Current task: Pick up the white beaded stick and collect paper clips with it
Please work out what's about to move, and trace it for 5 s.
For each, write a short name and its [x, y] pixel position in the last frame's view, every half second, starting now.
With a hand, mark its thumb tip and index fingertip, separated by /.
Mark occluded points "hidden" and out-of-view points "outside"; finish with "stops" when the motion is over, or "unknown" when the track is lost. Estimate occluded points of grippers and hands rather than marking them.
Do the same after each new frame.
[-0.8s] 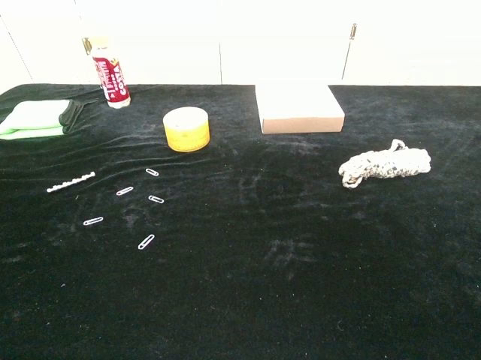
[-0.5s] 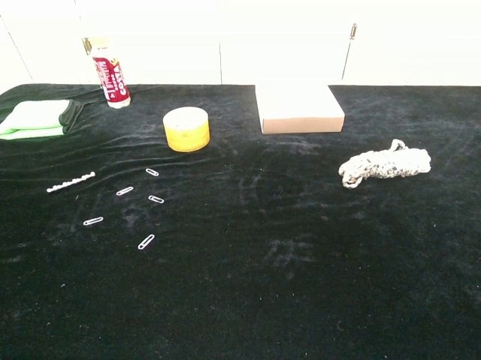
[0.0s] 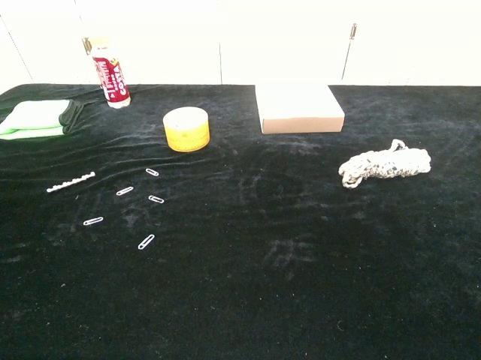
white beaded stick: [71, 182] [71, 182] [71, 182] [71, 182] [70, 183] [67, 183] [60, 178] [52, 165] [57, 172] [70, 191] [80, 209]
black and white robot hand: outside [26, 168]/[28, 141] [59, 181]/[61, 161] [64, 190]/[65, 176] [62, 191]/[62, 183] [60, 191]/[58, 187] [52, 183]/[49, 179] [42, 168]/[41, 165] [45, 175]/[44, 171] [57, 195]/[57, 190] [68, 213]/[68, 207]

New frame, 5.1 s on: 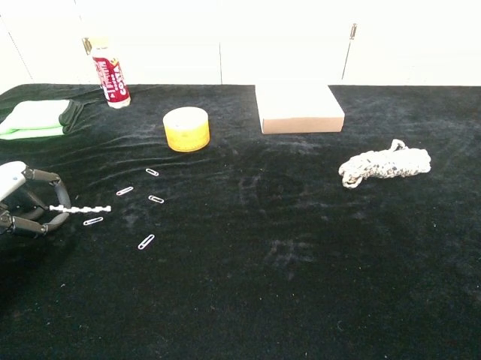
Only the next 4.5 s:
white beaded stick: [80, 209] [75, 215] [93, 212] [117, 229] [130, 238] [106, 213] [56, 189] [19, 222] [14, 237] [14, 237]
silver paper clip: [93, 221] [90, 217] [110, 213] [133, 230] [145, 240] [122, 215] [74, 191] hidden hidden hidden
silver paper clip: [146, 241] [146, 241] [146, 241] [146, 241] [146, 243] [126, 220] [80, 195] hidden hidden hidden
black and white robot hand: [68, 214]/[68, 209] [64, 219]/[62, 214] [80, 217]/[79, 211] [104, 232]/[103, 227] [117, 241]/[117, 236] [93, 217]/[92, 211] [43, 193]/[42, 188] [29, 212]/[31, 169] outside outside

